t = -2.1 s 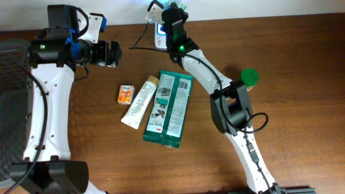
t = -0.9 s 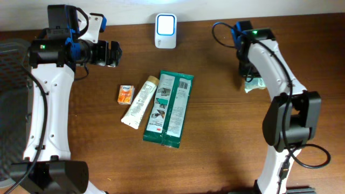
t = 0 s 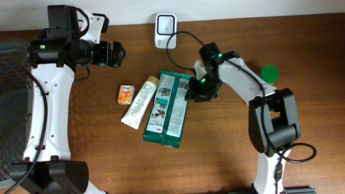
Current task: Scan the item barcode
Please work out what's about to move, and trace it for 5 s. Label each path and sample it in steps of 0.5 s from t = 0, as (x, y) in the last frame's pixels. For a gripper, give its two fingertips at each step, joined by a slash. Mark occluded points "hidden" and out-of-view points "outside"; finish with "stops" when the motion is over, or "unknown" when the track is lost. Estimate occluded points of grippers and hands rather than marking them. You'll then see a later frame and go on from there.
large green and white packet: (169, 109) (177, 108) (185, 107) (193, 105) (189, 106) (189, 96) (189, 61) (190, 19) (193, 21) (196, 34) (231, 57)
robot's left gripper: (98, 49)/(125, 53) (103, 50)/(129, 54) (165, 77)/(165, 77) (182, 99)/(182, 99) (177, 102)/(177, 102) (165, 89)/(165, 89) (70, 63)/(98, 57) stops
robot's right gripper: (186, 100)/(193, 101) (177, 113)/(180, 113) (212, 85)/(214, 86) (213, 97)/(215, 98) (195, 109)/(201, 112) (193, 107)/(194, 107) (196, 102)/(196, 102) (197, 41)/(197, 41) (186, 39)/(186, 39) (196, 39)/(196, 39) (222, 34)/(222, 34)

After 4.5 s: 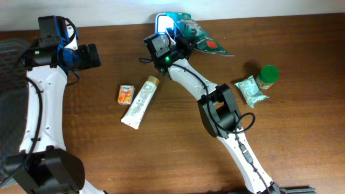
large green and white packet: (196, 34) (231, 57) (265, 80) (271, 84) stops
white tube with gold cap: (141, 102) (141, 102) (141, 102) (141, 102) (141, 102) (174, 104) (180, 99) (180, 82) (184, 99) (176, 95) (181, 76)
robot's right gripper: (196, 39)/(196, 39) (222, 34)/(222, 34) (262, 87)/(279, 85) (193, 49)/(211, 49) (141, 101)/(155, 103) (168, 109)/(168, 109) (188, 104)/(197, 102) (183, 95)/(184, 95) (184, 105)/(191, 104) (177, 100)/(177, 100) (175, 86)/(175, 86)

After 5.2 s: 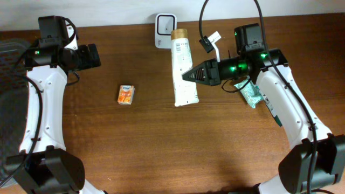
white tube with gold cap: (183, 68) (176, 55) (170, 41) (163, 28) (230, 86) (240, 96) stops
small orange tissue pack: (126, 95) (126, 95) (126, 95) (126, 95) (126, 95) (126, 95) (125, 95) (143, 98) (174, 102) (178, 101) (158, 87)
robot's right gripper: (185, 77)/(185, 77) (175, 44)/(175, 44) (185, 31)/(185, 31) (175, 47)/(175, 47) (230, 95)/(230, 95) (183, 67)/(197, 66) (129, 85)/(138, 87) (133, 100)/(133, 100) (175, 102)/(187, 95) (181, 105)/(187, 102) (160, 102)/(160, 102)

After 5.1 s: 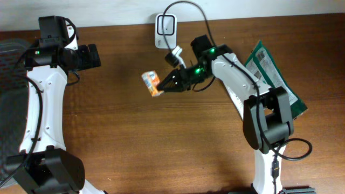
small orange tissue pack: (153, 84) (185, 52) (176, 35) (169, 21) (225, 77) (226, 91) (227, 100) stops
robot's left gripper: (68, 63)/(97, 57) (68, 63)/(97, 57) (68, 64)/(97, 57) (68, 63)/(97, 57) (68, 63)/(97, 57) (68, 63)/(97, 57) (68, 63)/(97, 57) (68, 63)/(97, 57) (68, 63)/(97, 57) (68, 63)/(97, 57) (38, 70)/(77, 62)
robot's right gripper: (159, 90)/(159, 90) (190, 60)/(190, 60) (179, 18)/(179, 18) (173, 26)/(173, 26) (188, 51)/(188, 51) (232, 99)/(241, 98) (261, 80)/(301, 79) (263, 86)/(300, 86) (239, 115)/(267, 113) stops

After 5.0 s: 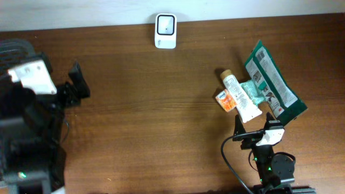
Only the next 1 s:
robot's left gripper: (38, 70)/(77, 62) (80, 125)/(111, 124) (80, 125)/(111, 125)

